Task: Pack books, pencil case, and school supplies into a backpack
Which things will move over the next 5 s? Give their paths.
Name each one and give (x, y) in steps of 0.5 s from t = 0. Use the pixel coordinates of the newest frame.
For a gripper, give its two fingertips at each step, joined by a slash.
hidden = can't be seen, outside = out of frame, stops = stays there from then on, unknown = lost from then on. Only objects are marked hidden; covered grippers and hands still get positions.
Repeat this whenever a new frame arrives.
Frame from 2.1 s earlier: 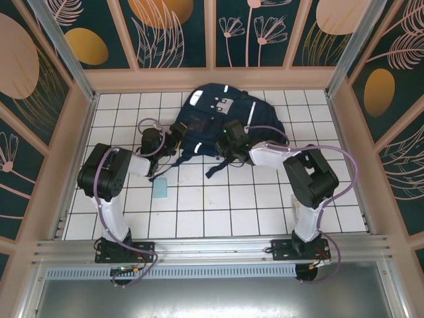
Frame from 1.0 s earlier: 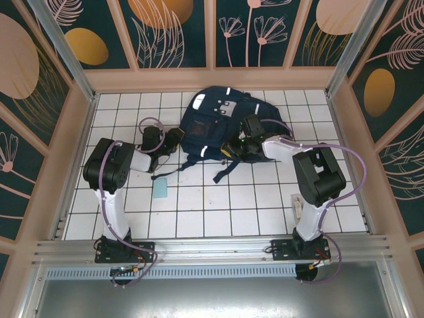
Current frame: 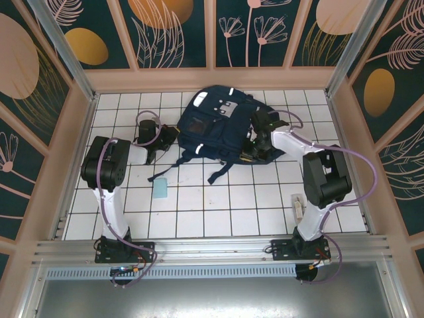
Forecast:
navy blue backpack: (229, 125) (221, 124) (208, 122) (203, 122) (204, 123) (205, 124) (212, 123) (220, 122) (222, 123) (221, 124) (213, 126)
left gripper: (179, 131)/(177, 136) (168, 117)/(163, 130) (172, 117)/(166, 134) (181, 124)/(176, 141) (186, 131)/(182, 144) (191, 138)/(188, 147) (192, 135)/(188, 145) (192, 128)/(186, 142) (195, 127)/(189, 142) (198, 135)/(193, 145) (196, 136)/(191, 146)
right gripper: (242, 156)/(250, 160) (241, 154)/(250, 158) (215, 146)/(221, 152) (208, 140)/(211, 146) (224, 136)/(226, 142) (239, 133)/(242, 139) (230, 136)/(233, 141) (215, 139)/(217, 146) (200, 145)/(202, 152) (216, 155)/(218, 162) (238, 143)/(240, 149)

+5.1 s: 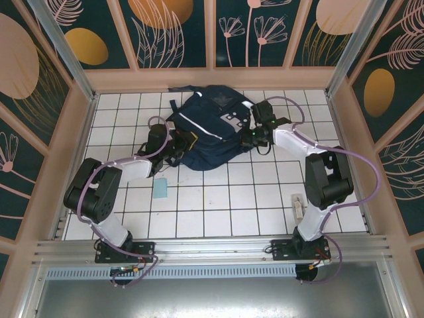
left gripper: (195, 136)/(191, 146) (191, 125)/(182, 143) (190, 121)/(181, 137) (190, 131)/(183, 145) (189, 132)/(183, 146) (191, 132)/(185, 145) (191, 132)/(185, 145) (192, 132)/(186, 145) (195, 133)/(187, 144) (203, 136)/(201, 145) (215, 150)/(210, 160)
right gripper: (242, 139)/(244, 146) (235, 139)/(237, 147) (221, 140)/(223, 150) (215, 144)/(218, 153) (203, 155)/(207, 163) (196, 156)/(200, 165) (203, 152)/(206, 161) (202, 153)/(205, 163) (203, 148)/(205, 158) (238, 146)/(242, 154) (239, 143)/(244, 152)

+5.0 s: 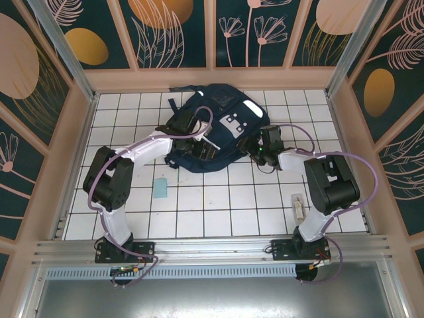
navy blue backpack: (216, 127) (216, 127) (216, 127) (216, 128) (219, 129) (220, 129) (223, 130) (226, 130) (224, 128) (222, 127) (220, 126)
left gripper: (215, 150)/(210, 160) (215, 153)/(211, 162) (215, 156)/(210, 165) (215, 157)/(211, 165) (222, 156)/(218, 164) (225, 156)/(221, 164) (212, 148)/(209, 157) (201, 141)/(199, 150) (219, 141)/(217, 149) (232, 141)/(230, 149) (221, 141)/(219, 149)
right gripper: (239, 143)/(244, 152) (237, 144)/(243, 153) (235, 145)/(242, 154) (235, 145)/(242, 153) (235, 145)/(245, 157) (231, 147)/(241, 159) (238, 147)/(246, 157) (249, 140)/(256, 149) (254, 120)/(261, 131) (247, 123)/(256, 136) (241, 133)/(251, 144)

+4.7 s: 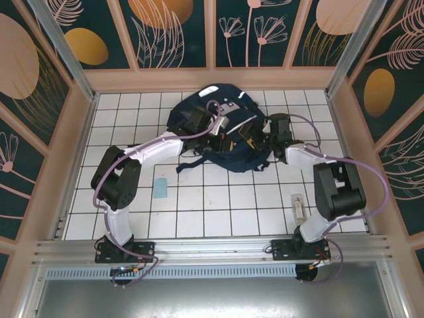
white stationery item in clear case: (298, 209) (298, 209) (298, 209) (298, 209) (298, 209) (290, 207) (277, 204) (273, 203) (264, 205) (260, 205) (270, 187)
left gripper: (233, 142)/(231, 149) (213, 141)/(211, 150) (200, 130)/(200, 139) (199, 125)/(201, 134) (205, 125)/(207, 134) (206, 126)/(208, 134) (206, 125)/(208, 134) (206, 125)/(208, 134) (205, 125)/(207, 134) (202, 125)/(205, 134) (214, 128)/(215, 138)
right gripper: (240, 131)/(251, 144) (242, 134)/(251, 144) (246, 125)/(256, 136) (263, 147)/(283, 165) (281, 176)/(308, 202) (274, 182)/(301, 208) (261, 181)/(289, 205) (259, 186)/(289, 207) (249, 192)/(278, 211) (249, 196)/(271, 208) (263, 179)/(277, 188)

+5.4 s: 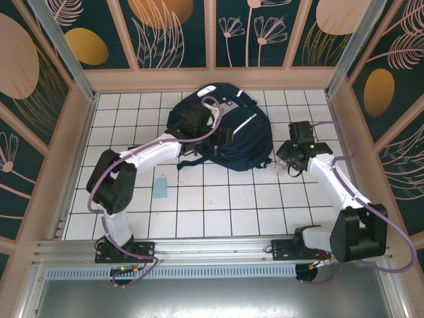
white stationery item in clear case: (284, 164) (289, 152) (287, 155) (275, 149) (254, 136) (235, 126) (229, 130) hidden hidden hidden hidden
left gripper: (233, 132)/(231, 142) (242, 152)/(237, 158) (237, 147)/(233, 151) (235, 139)/(231, 143) (231, 125)/(227, 131) (231, 124)/(227, 131) (229, 119)/(227, 127) (232, 119)/(229, 129) (204, 115)/(204, 126) (165, 121)/(168, 131) (146, 129)/(149, 137)
right gripper: (280, 156)/(289, 165) (286, 144)/(294, 153) (286, 146)/(293, 156) (274, 139)/(282, 149) (254, 126)/(260, 136) (235, 118)/(242, 130) (231, 118)/(242, 136) (232, 124)/(247, 141) (195, 152)/(203, 165) (156, 175)/(160, 188) (144, 185)/(149, 198)

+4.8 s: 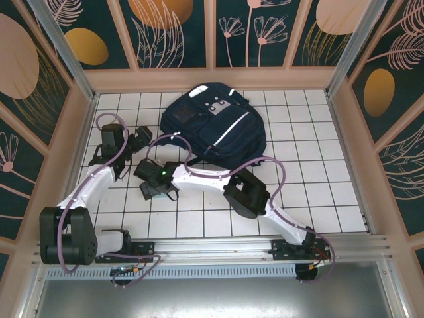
light blue sticky note pad: (160, 188) (160, 188) hidden (169, 176) (209, 161) (268, 142) (293, 152) (280, 149) (267, 147) (252, 142) (233, 129)
left gripper: (147, 130)/(150, 138) (144, 127)/(148, 136) (144, 127)/(148, 135) (145, 122)/(149, 131) (177, 119)/(179, 129) (225, 121)/(223, 131) (251, 139)/(244, 148) (244, 133)/(238, 142) (236, 128)/(232, 136) (230, 122)/(227, 131) (229, 119)/(225, 128)
right gripper: (142, 184)/(148, 198) (146, 186)/(150, 197) (149, 190)/(154, 199) (159, 177)/(163, 186) (203, 155)/(206, 164) (263, 135)/(264, 144) (286, 145)/(293, 154) (274, 142)/(281, 152) (262, 140)/(269, 150) (248, 134)/(255, 145) (231, 121)/(239, 133)

